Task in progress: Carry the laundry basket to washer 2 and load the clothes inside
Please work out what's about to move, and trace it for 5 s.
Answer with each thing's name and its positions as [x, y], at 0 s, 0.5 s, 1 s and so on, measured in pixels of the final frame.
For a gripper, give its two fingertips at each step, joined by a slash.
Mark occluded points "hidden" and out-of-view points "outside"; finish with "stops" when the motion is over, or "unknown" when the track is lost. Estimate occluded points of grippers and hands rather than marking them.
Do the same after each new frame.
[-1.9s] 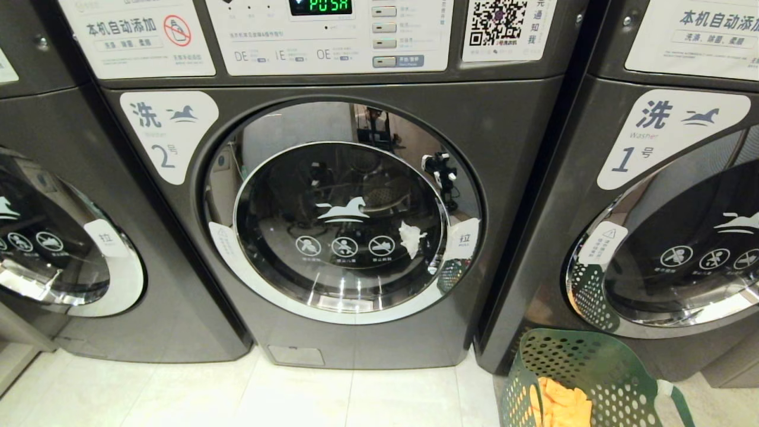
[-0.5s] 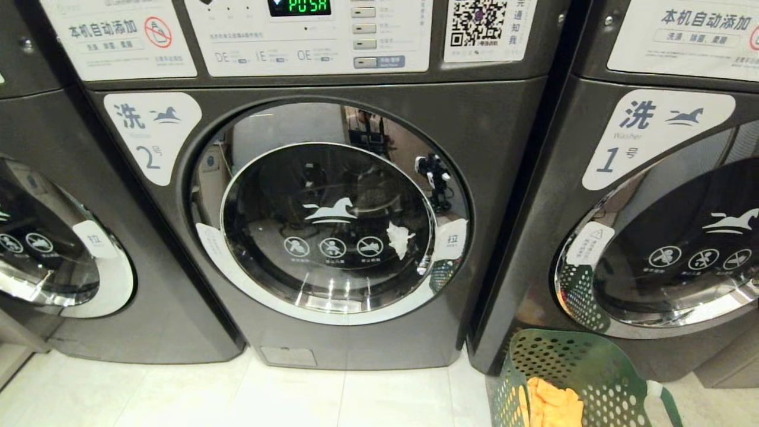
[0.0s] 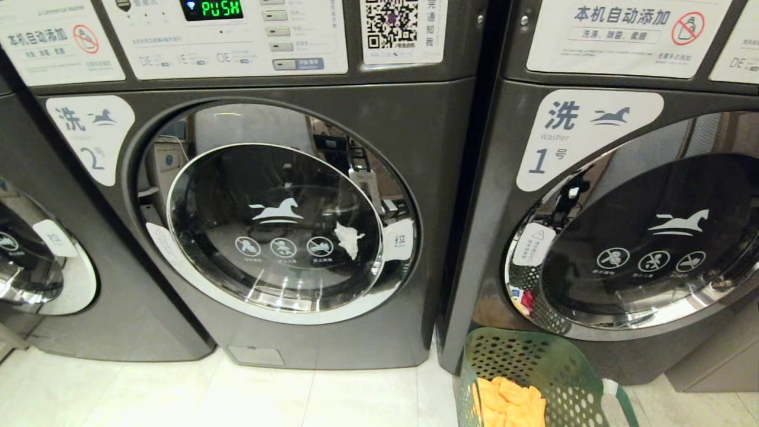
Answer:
round glass washer door: [277, 215] [230, 216] [206, 216] [221, 213] [280, 206] [339, 200] [357, 196] [229, 220] [110, 251] [37, 288] [42, 286]
green perforated laundry basket: [544, 403] [517, 406] [507, 412] [528, 418] [558, 420] [589, 423] [593, 422] [537, 415] [485, 409] [454, 403] [455, 401]

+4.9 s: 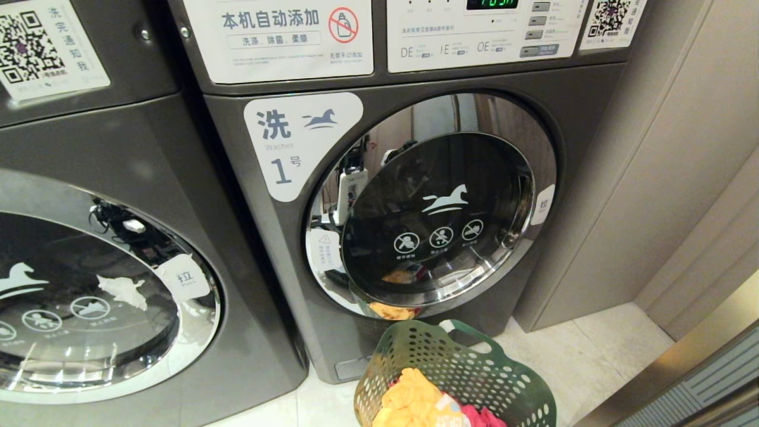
robot's left gripper: outside outside outside outside [19, 401]/[113, 386] [103, 330]/[164, 313] [105, 327]/[152, 335] [118, 323]/[163, 340] [119, 301]/[165, 323] [141, 298]/[173, 324] [147, 302]/[176, 328]

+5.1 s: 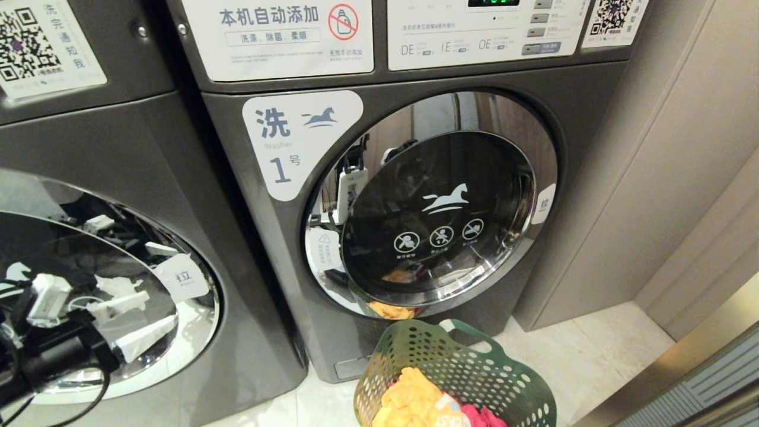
round glass washer door: [42, 286] [42, 286] [42, 286] [42, 286] [42, 286] [41, 287] [38, 295] [35, 302] [30, 321] [23, 349] [15, 377]
robot's left gripper: [147, 300]/[176, 326] [151, 295]/[179, 319] [164, 294]/[190, 319] [172, 288]/[197, 314] [184, 282]/[207, 310] [196, 284]/[218, 311] [204, 289]/[220, 320] [206, 307]/[213, 345] [150, 316]/[165, 347] [34, 334]/[66, 358] outside

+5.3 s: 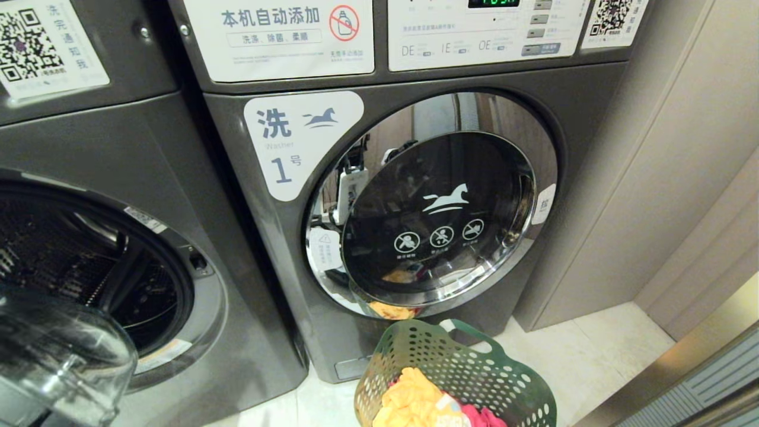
round glass washer door: [6, 391] [6, 413] [2, 421] hidden hidden hidden hidden hidden hidden hidden hidden
robot's left gripper: outside outside/[24, 215] outside/[59, 223] outside outside outside stops

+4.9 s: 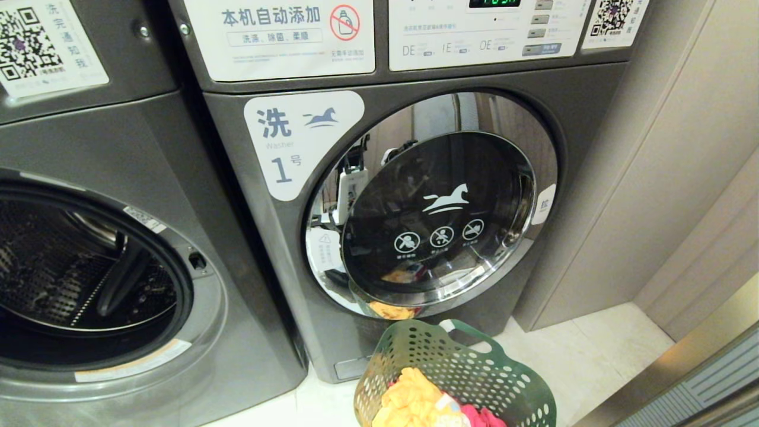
green perforated laundry basket: [455, 401] [455, 401] [455, 401] [455, 401] [455, 401] [455, 401] [455, 397] [451, 376] [447, 355] [449, 351] [496, 361]
robot's left gripper: outside outside outside outside [40, 413]/[44, 413] outside outside stops

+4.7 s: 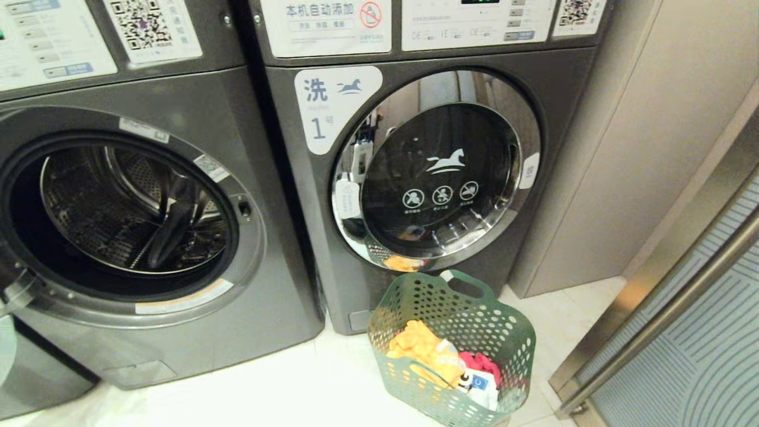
round glass washer door: [2, 342] [22, 242] [40, 230] [57, 225] [74, 221] [109, 219] [134, 219] [123, 234] [84, 275] [62, 302] [75, 302]
green perforated laundry basket: [452, 351] [535, 370] [556, 373] [573, 374] [589, 376] [626, 379] [654, 377] [664, 388] [681, 411] [694, 421] [697, 421]

